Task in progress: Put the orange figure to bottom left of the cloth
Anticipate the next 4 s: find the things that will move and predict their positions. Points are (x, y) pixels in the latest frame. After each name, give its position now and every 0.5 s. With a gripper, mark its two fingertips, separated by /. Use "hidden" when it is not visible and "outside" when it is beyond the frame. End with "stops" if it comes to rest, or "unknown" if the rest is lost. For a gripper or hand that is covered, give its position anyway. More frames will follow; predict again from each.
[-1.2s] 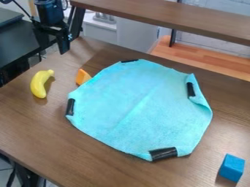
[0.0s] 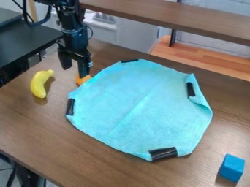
orange triangular block: (83, 78) (83, 78) (83, 78) (84, 78) (82, 79) (79, 78) (83, 85) (89, 95) (94, 102)
robot gripper: (67, 69)/(84, 77) (71, 71)/(87, 80) (75, 74)/(90, 84) (80, 74)/(91, 81) (79, 73)/(88, 78) (76, 71)/(85, 76) (79, 77)/(88, 83) (86, 83)/(96, 92) (85, 81)/(97, 92)

